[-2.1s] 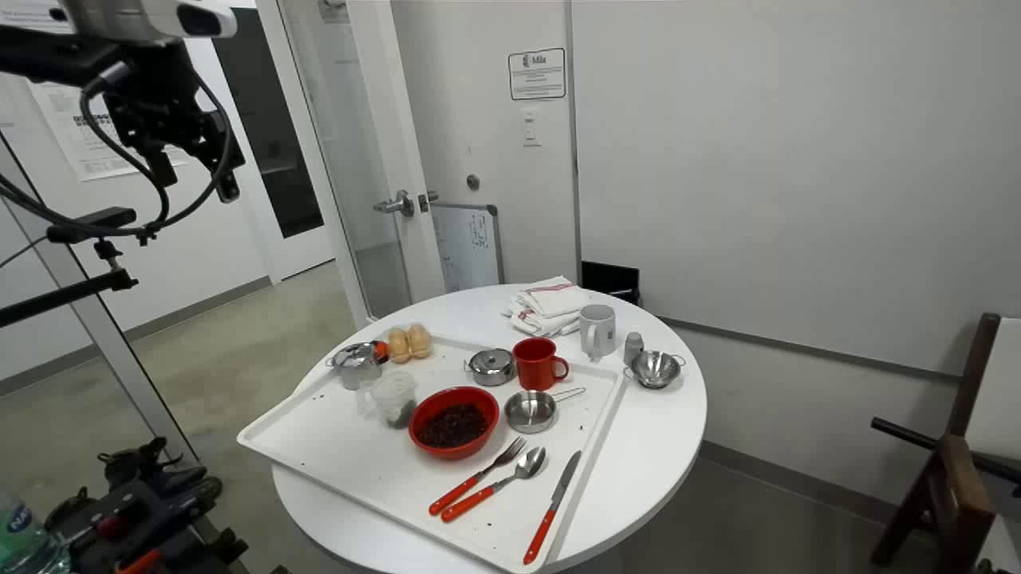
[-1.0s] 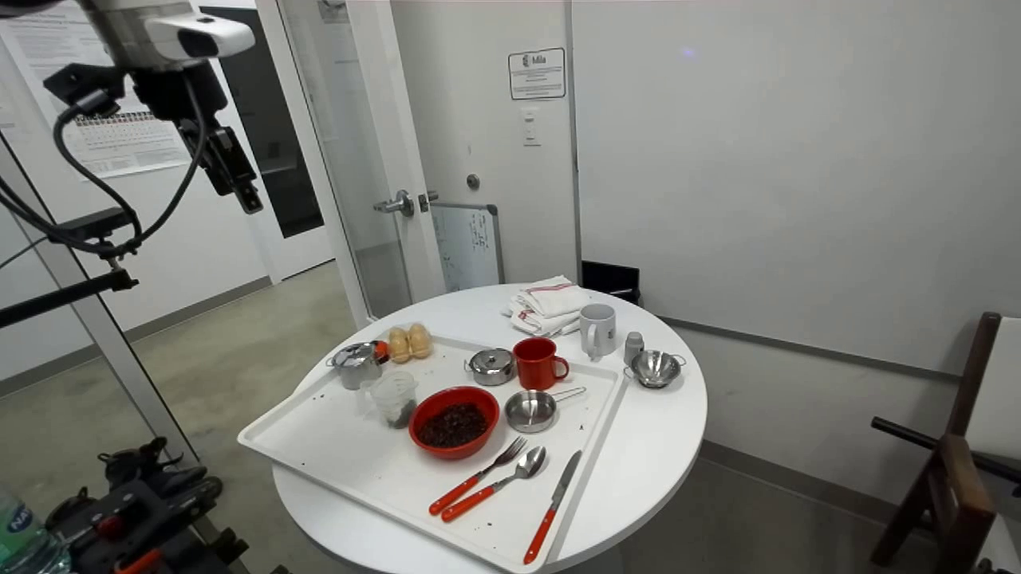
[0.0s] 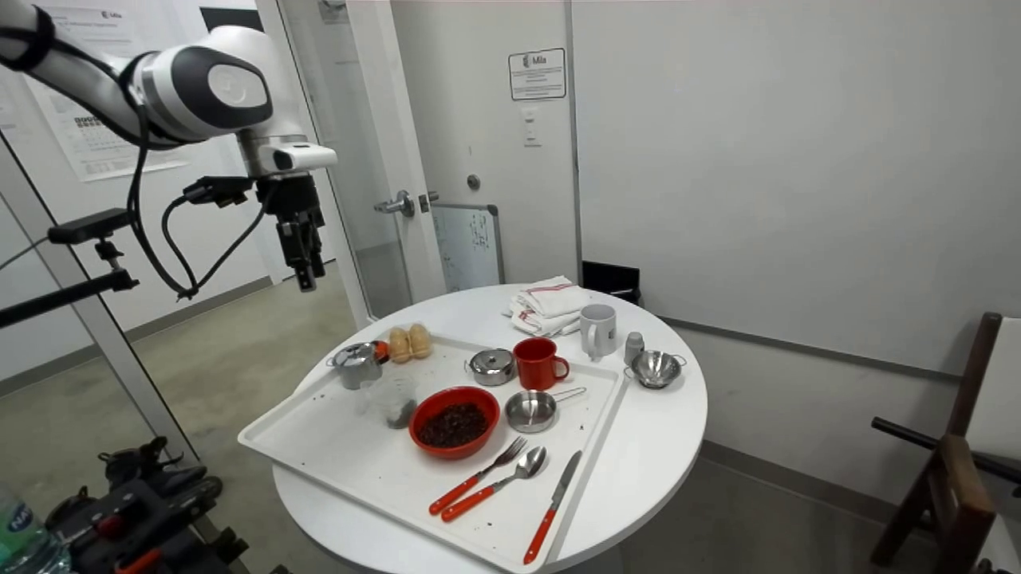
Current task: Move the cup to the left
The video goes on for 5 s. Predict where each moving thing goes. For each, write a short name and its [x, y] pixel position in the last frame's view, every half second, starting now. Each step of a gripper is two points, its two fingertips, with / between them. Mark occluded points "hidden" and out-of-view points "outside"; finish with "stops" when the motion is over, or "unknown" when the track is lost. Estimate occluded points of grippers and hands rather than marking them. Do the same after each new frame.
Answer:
gripper: [312, 289]/[320, 276] [355, 324]/[364, 308] [363, 347]/[373, 332] [364, 372]/[375, 356] [362, 380]/[372, 365] [358, 386]/[372, 370] [357, 392]/[371, 375] [366, 405]/[374, 395] [368, 408]/[375, 399] [364, 402]/[375, 384] [367, 399]/[373, 387]

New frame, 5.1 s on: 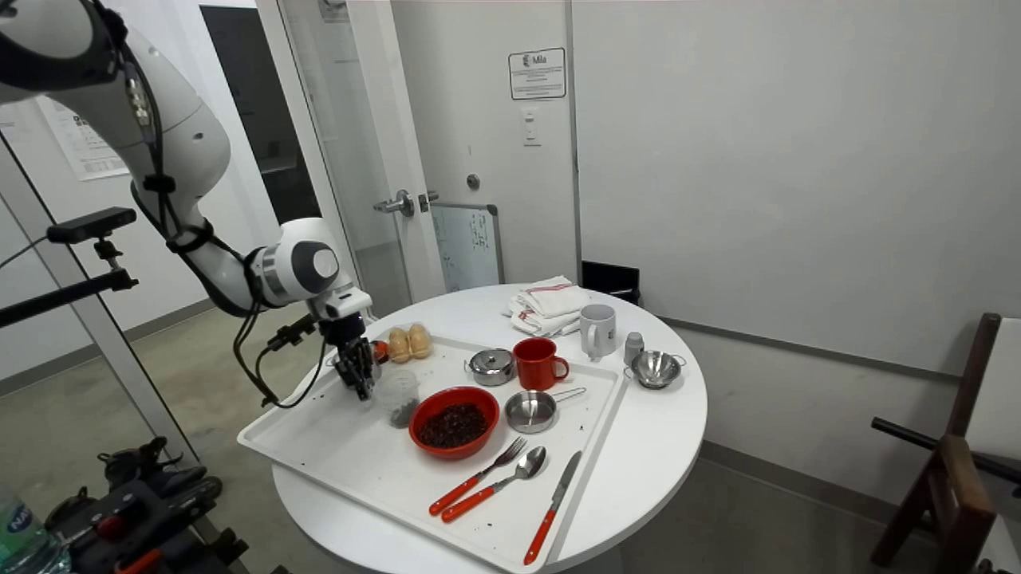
clear plastic measuring cup: [394, 397] [396, 396] [402, 392] [408, 388] [418, 383] [423, 379] [410, 384] [405, 383] [409, 377] [413, 370] [410, 365]
gripper: [367, 399]/[373, 388] [367, 397]/[370, 391] [378, 381]/[381, 374] [384, 385]/[387, 378] [382, 376]/[384, 369] [392, 373]/[394, 363] [368, 375]/[369, 365] [382, 366]/[387, 357] [399, 347]/[406, 341] [384, 347]/[393, 342] [389, 353]/[396, 346]

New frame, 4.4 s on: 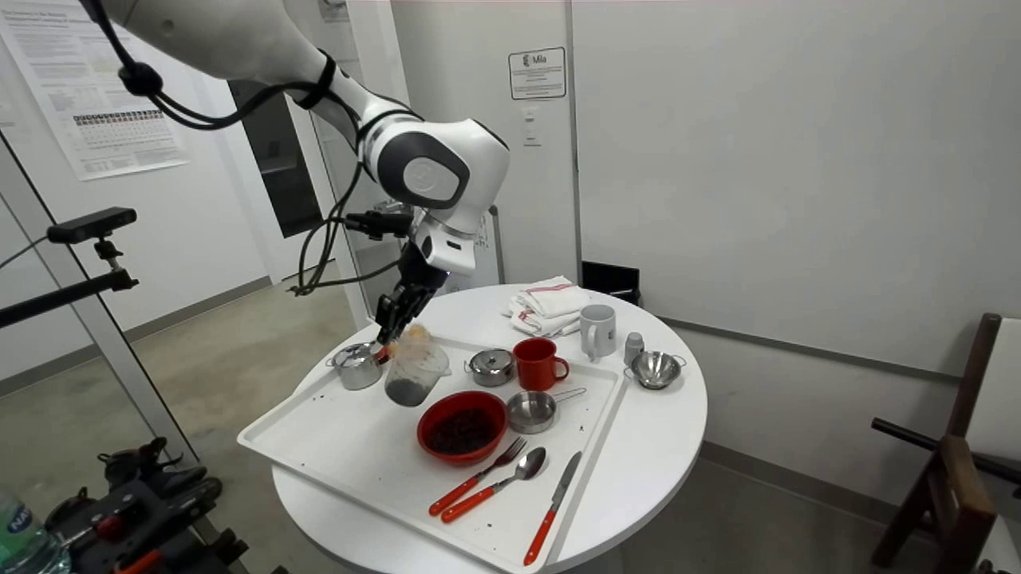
clear plastic measuring cup: [413, 371] [410, 366] [408, 360] [404, 354] [399, 346] [396, 339] [396, 333] [397, 328] [383, 310] [372, 293] [373, 289]
gripper: [384, 346]/[393, 342] [389, 349]/[397, 343] [381, 354]/[388, 345] [373, 336]/[382, 327] [368, 319]/[377, 311] [366, 315]/[376, 307] [341, 309]/[349, 302] [373, 302]/[382, 295] [365, 275]/[375, 267] [365, 260]/[376, 252] [369, 258]/[379, 250]

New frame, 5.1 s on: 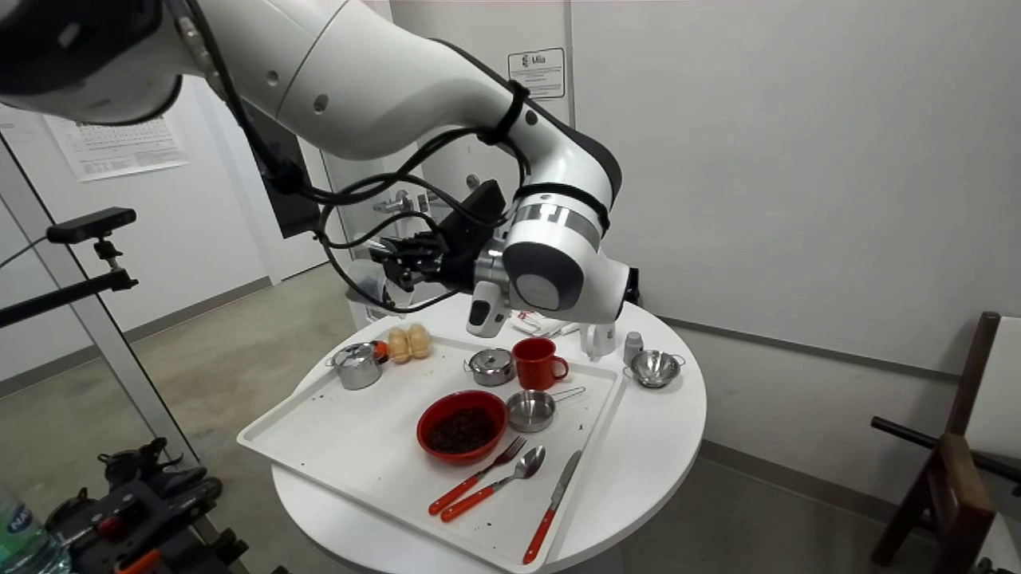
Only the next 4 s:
clear plastic measuring cup: [373, 289] [373, 284] [373, 281] [373, 283] [372, 297] [371, 321] [386, 354] [417, 370] [437, 371]
gripper: [368, 257]/[378, 249] [366, 247]/[376, 239] [365, 239]/[375, 230] [370, 245]/[379, 236] [374, 266]/[382, 259] [358, 292]/[366, 286] [357, 332]/[365, 327] [391, 355]/[399, 350] [414, 360]/[422, 354]

